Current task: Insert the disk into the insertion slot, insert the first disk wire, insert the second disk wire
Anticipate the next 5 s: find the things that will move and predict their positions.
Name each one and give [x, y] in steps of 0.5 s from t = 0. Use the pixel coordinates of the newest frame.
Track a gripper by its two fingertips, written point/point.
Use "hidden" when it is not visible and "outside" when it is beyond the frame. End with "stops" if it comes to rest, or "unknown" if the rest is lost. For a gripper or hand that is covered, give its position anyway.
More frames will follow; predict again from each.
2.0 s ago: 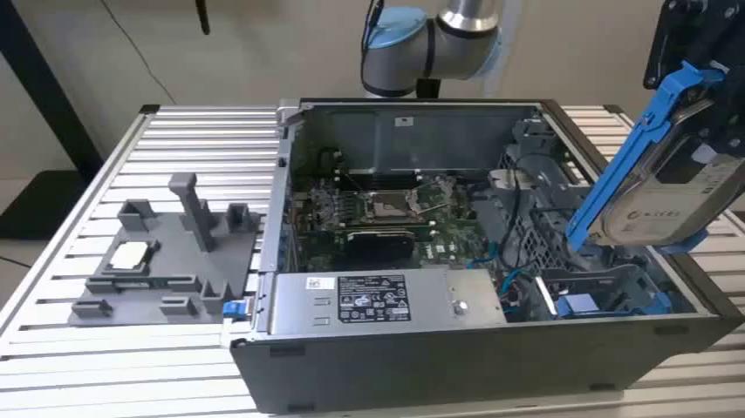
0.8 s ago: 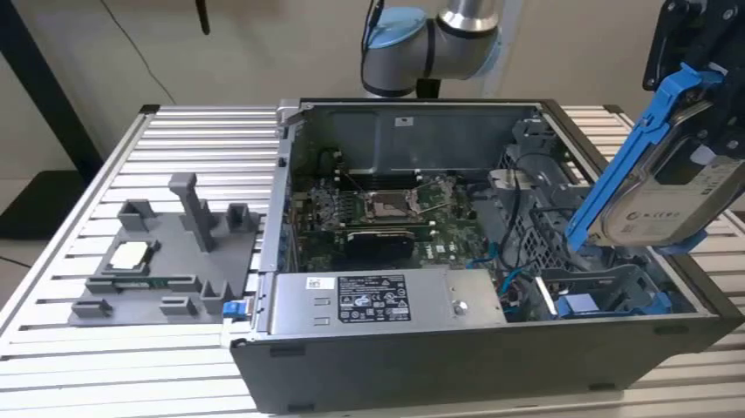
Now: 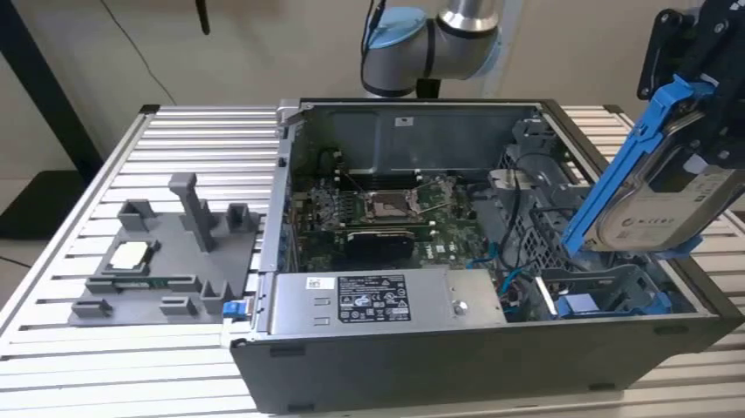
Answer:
hard disk in blue caddy: [665, 175] [657, 187] [650, 196] [646, 201] [643, 206] [640, 211] [637, 216] [633, 221] [629, 225] [626, 230] [623, 234]
gripper: [643, 167]/[662, 187] [638, 176]/[657, 195] [633, 184]/[651, 203] [630, 189]/[647, 209] [627, 193]/[644, 212] [624, 197]/[641, 217] [624, 202]/[640, 222] [620, 206]/[636, 226] [618, 209]/[633, 228] [614, 214]/[629, 234] [613, 218]/[627, 238]

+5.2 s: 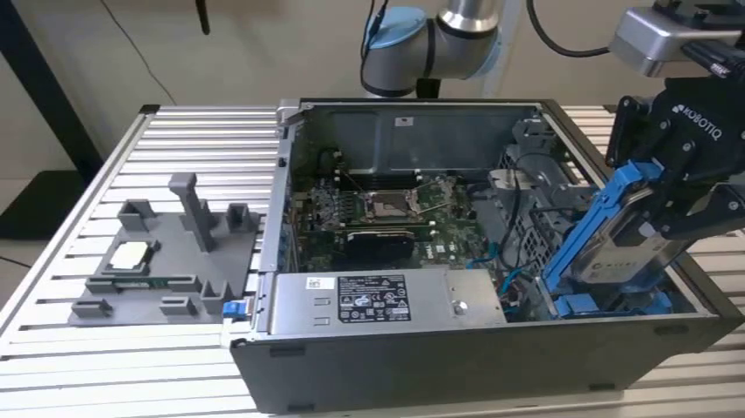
hard disk in blue caddy: [622, 236] [618, 243] [614, 249] [606, 262] [585, 301] [581, 309] stops
gripper: [612, 220]/[626, 240] [607, 227]/[621, 247] [603, 234]/[616, 253] [599, 239]/[612, 259] [597, 230]/[618, 261] [600, 222]/[622, 253] [592, 209]/[612, 239] [583, 198]/[602, 225] [580, 200]/[598, 226] [579, 201]/[593, 222] [579, 203]/[589, 219]

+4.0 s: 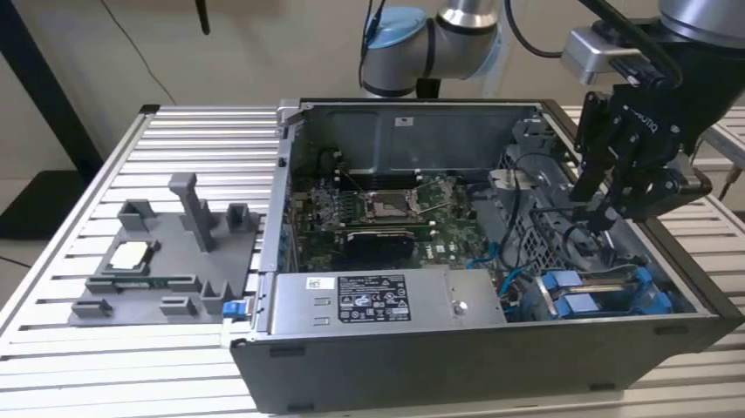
gripper: [580, 200]/[598, 226] [579, 201]/[593, 222] [579, 203]/[589, 219] [581, 208]/[585, 216] [581, 209]/[585, 215] [581, 210]/[585, 217] [583, 213]/[587, 220] [584, 219]/[589, 225] [588, 223]/[593, 230] [597, 230]/[602, 237] [606, 238]/[610, 245]

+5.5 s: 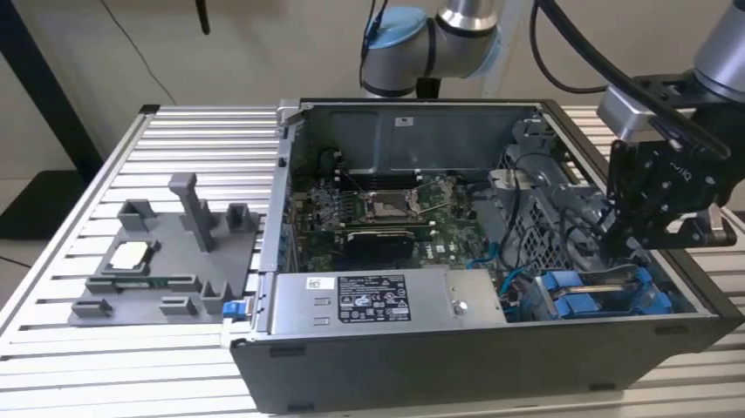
gripper: [613, 245]/[617, 252] [616, 251]/[621, 258] [616, 255]/[621, 262] [616, 257]/[621, 264] [617, 259]/[622, 266] [617, 260]/[622, 268] [617, 262]/[622, 269] [616, 263]/[622, 270] [615, 266]/[620, 274] stops

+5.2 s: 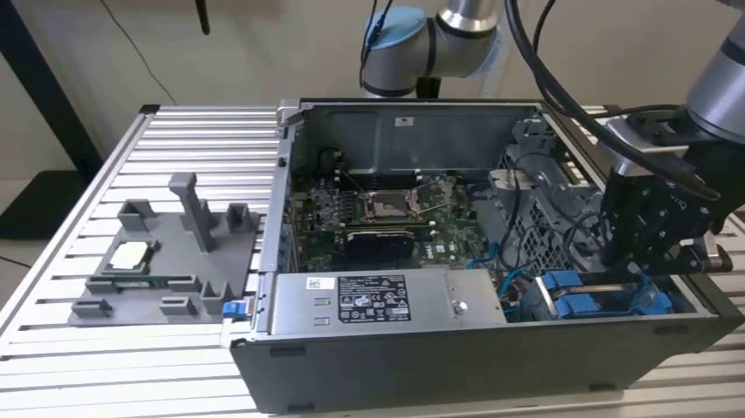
gripper: [612, 264]/[621, 278] [620, 254]/[629, 267] [630, 240]/[640, 253] [635, 231]/[645, 244] [630, 222]/[640, 235] [631, 215]/[640, 228] [639, 211]/[648, 224] [639, 207]/[648, 220] [638, 200]/[647, 214] stops

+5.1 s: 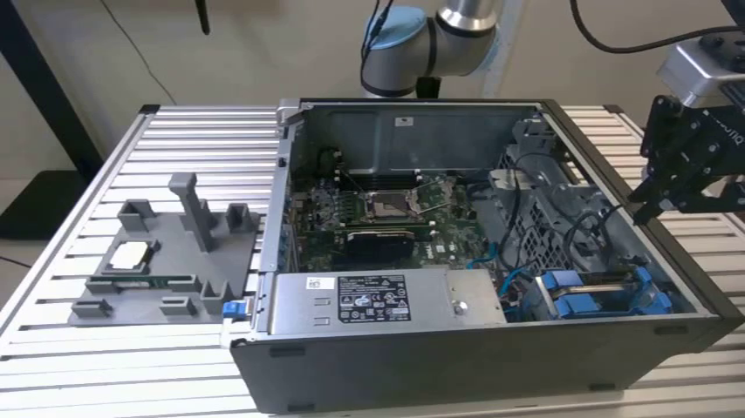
black disk wire: [592, 224] [592, 224] [592, 224] [592, 224] [592, 224] [592, 224] [592, 224] [591, 221] [588, 218] [580, 215] [573, 213]
gripper: [638, 200]/[647, 213] [641, 200]/[649, 213] [643, 198]/[651, 212] [643, 199]/[652, 212] [642, 201]/[651, 214] [641, 203]/[650, 216] [640, 205]/[648, 218] [642, 210]/[645, 216] [641, 210]/[645, 216] [636, 208]/[639, 213] [620, 207]/[623, 212]

